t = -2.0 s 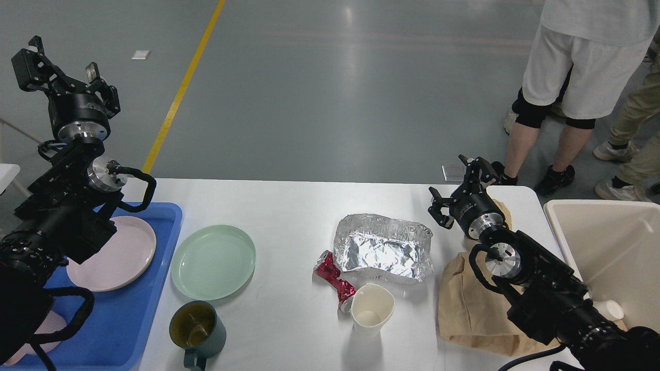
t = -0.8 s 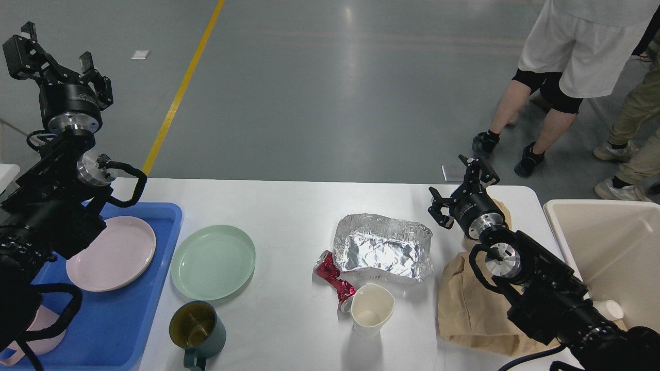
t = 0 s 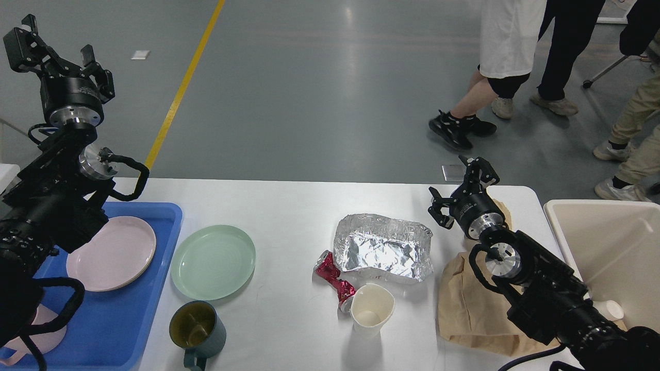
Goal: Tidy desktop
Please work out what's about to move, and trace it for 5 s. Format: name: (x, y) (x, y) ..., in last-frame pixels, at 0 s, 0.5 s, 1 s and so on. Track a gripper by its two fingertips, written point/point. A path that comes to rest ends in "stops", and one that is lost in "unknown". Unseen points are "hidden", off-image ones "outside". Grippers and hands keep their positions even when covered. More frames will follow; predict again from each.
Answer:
robot's left gripper: (32, 16)/(85, 44) outside outside outside (191, 70)/(162, 91) (224, 175)/(193, 200) (247, 242)/(207, 261) (260, 316)/(216, 316) (248, 315)/(207, 307) (238, 333)/(194, 325) (242, 333)/(200, 325)

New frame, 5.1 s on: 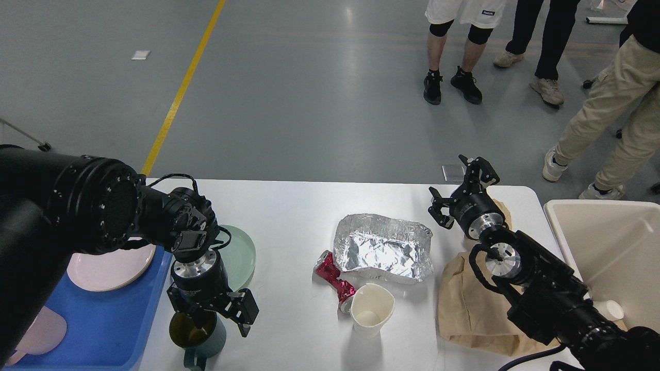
dark teal mug: (197, 332) (197, 332) (199, 338) (199, 342) (187, 315) (132, 285) (110, 308) (103, 330) stops
robot's left gripper: (243, 333)/(202, 325) (242, 332)/(214, 326) (222, 341)/(220, 340) (211, 350)/(211, 350) (223, 302)/(223, 302) (139, 271)/(139, 271) (125, 297)/(125, 297) (115, 320)/(115, 320) (122, 318)/(88, 325) (136, 206)/(87, 212) (253, 249)/(215, 232)

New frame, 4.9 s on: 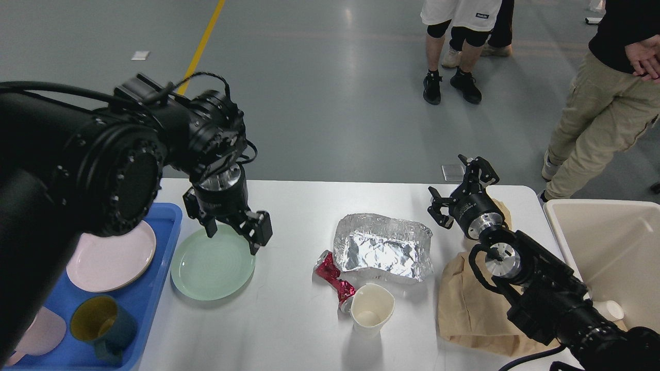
light green plate: (213, 262) (213, 262) (213, 262) (213, 262) (213, 262) (213, 264) (213, 265) (222, 264) (242, 258) (222, 244) (168, 239)
robot's left gripper: (250, 235)/(211, 220) (266, 265)/(234, 246) (254, 257)/(221, 244) (265, 271)/(234, 261) (258, 269)/(246, 266) (256, 273)/(246, 270) (250, 275)/(249, 275) (256, 276)/(256, 276) (291, 259)/(291, 259) (241, 204)/(241, 204) (123, 209)/(123, 209)

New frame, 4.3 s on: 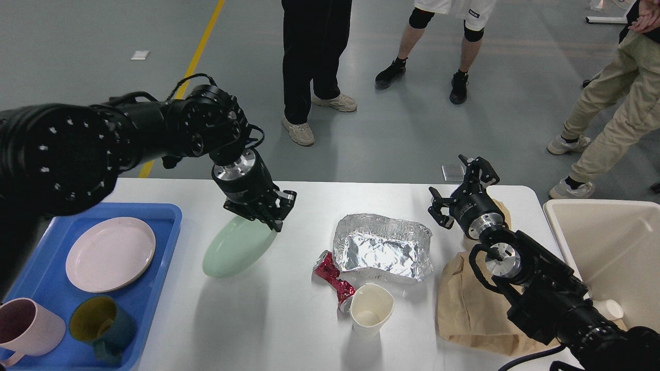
light green plate: (240, 245) (186, 241) (132, 236) (111, 246) (108, 255) stops
robot's left gripper: (277, 227)/(277, 227) (142, 196)/(142, 196) (125, 205)/(125, 205) (148, 223)/(147, 223) (146, 237)/(142, 237) (155, 234)/(130, 236) (184, 196)/(141, 200) (279, 45)/(243, 68) outside/(228, 15) outside/(276, 7) outside/(320, 41)

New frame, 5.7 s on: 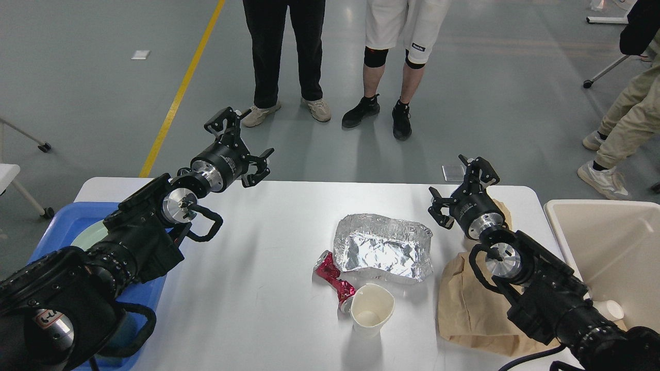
robot's left gripper: (252, 115)/(272, 150) (235, 140)/(257, 172) (199, 131)/(232, 157) (182, 128)/(219, 150) stops
robot's right gripper: (460, 155)/(432, 184) (459, 155)/(432, 184) (460, 155)/(432, 184) (460, 155)/(432, 184) (459, 155)/(432, 184) (459, 155)/(432, 184) (474, 131)/(441, 158) (483, 124)/(448, 149) (495, 126)/(460, 152) (493, 123)/(458, 149) (489, 118)/(454, 144)

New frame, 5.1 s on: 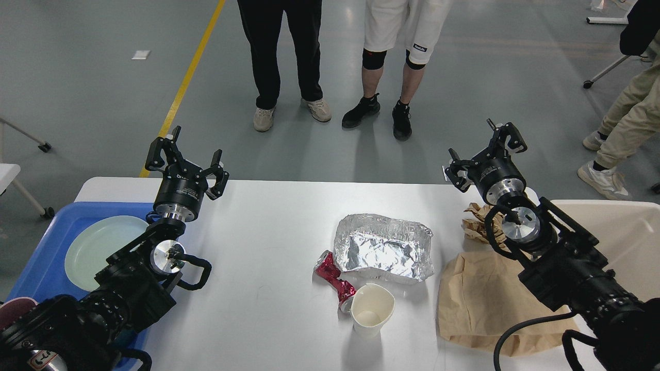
robot's right gripper: (488, 119)/(453, 146) (516, 64)/(488, 102) (566, 26)/(567, 69) outside/(572, 16) (462, 23)/(510, 25) (479, 98)/(529, 91) (478, 188)/(522, 185) (462, 210)/(501, 211) (470, 219)/(507, 220) (469, 219)/(504, 222) (470, 221)/(484, 223)

